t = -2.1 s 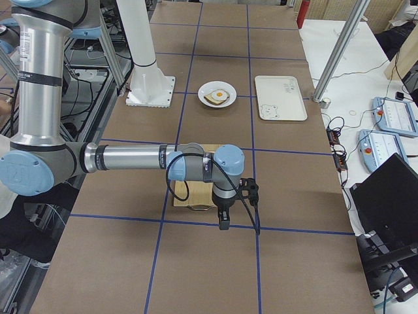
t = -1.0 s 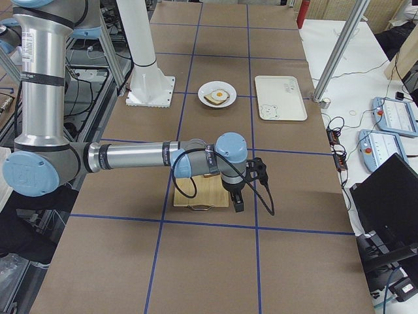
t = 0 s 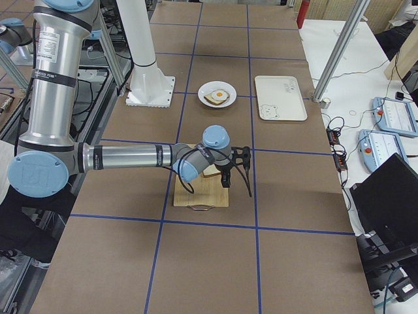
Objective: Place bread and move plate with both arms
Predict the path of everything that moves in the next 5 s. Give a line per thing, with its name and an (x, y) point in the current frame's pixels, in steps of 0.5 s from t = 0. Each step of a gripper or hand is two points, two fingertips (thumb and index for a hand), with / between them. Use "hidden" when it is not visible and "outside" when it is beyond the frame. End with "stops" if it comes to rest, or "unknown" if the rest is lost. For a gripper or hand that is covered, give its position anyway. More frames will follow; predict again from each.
plain bread slice: (211, 169) (211, 169) (211, 169) (211, 169) (211, 169) (212, 170) (213, 172) (214, 170) (220, 154) (226, 134) (232, 108)
human hand: outside outside outside outside outside (31, 233)/(45, 237) (42, 251)/(50, 262) (40, 253)/(54, 266) (43, 245)/(54, 254) (36, 239)/(45, 246) (19, 237)/(27, 245)
robot's right gripper: (229, 166)/(229, 185) (221, 168)/(221, 182) (214, 169)/(214, 180) (210, 172)/(210, 180) (209, 172)/(209, 179) (208, 176)/(208, 178) (205, 179)/(205, 180) (205, 177)/(205, 178) (210, 164)/(210, 165) (222, 134)/(222, 135) (230, 106)/(230, 107)

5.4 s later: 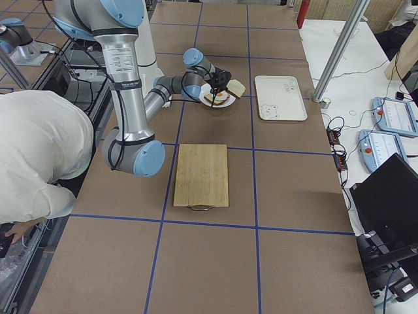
plain bread slice: (236, 88) (228, 90) (220, 92) hidden hidden hidden hidden (217, 92) stops
robot's left gripper: outside outside outside outside outside outside/(244, 2) (242, 22)/(238, 22) (226, 43)/(226, 41) (211, 69)/(211, 67) (207, 82)/(208, 81) (207, 86)/(208, 86)
robot's right gripper: (227, 90)/(226, 91) (218, 89)/(218, 89) (209, 94)/(209, 95) (215, 90)/(211, 96) (239, 94)/(232, 107) (259, 129)/(257, 143) (251, 174)/(255, 193) (228, 201)/(232, 224) (222, 204)/(226, 227) stops

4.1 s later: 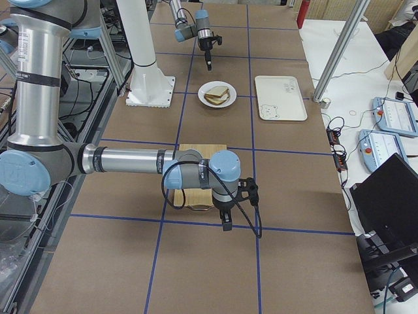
plain bread slice: (217, 92) (217, 92) (217, 92) (217, 92) (218, 92) (221, 90) (225, 87) (235, 86) (254, 87) (273, 88) (284, 90)
round white plate: (217, 94) (217, 94) (217, 94) (217, 94) (217, 94) (221, 92) (225, 90) (236, 89) (254, 91) (272, 92) (283, 93)
bread slice with fried egg: (217, 97) (217, 97) (217, 97) (217, 97) (217, 97) (221, 95) (225, 93) (235, 93) (254, 93) (272, 94) (284, 95)
robot's left gripper: (209, 73)/(209, 71) (207, 84)/(208, 83) (207, 87)/(209, 86) (207, 88)/(209, 87) (208, 90)/(210, 90) (209, 90)/(210, 90) (210, 86)/(210, 86) (232, 79)/(232, 79) (261, 83)/(261, 82) (269, 87)/(269, 87) (263, 89)/(267, 87)

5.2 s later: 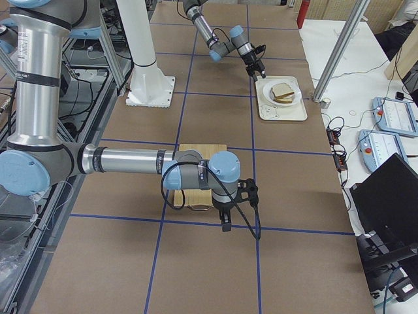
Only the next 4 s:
robot's left gripper: (257, 85)/(263, 82) (252, 64)/(257, 64) (257, 34)/(256, 39) (256, 13)/(251, 20) (244, 0)/(240, 5) outside/(236, 0) outside outside outside

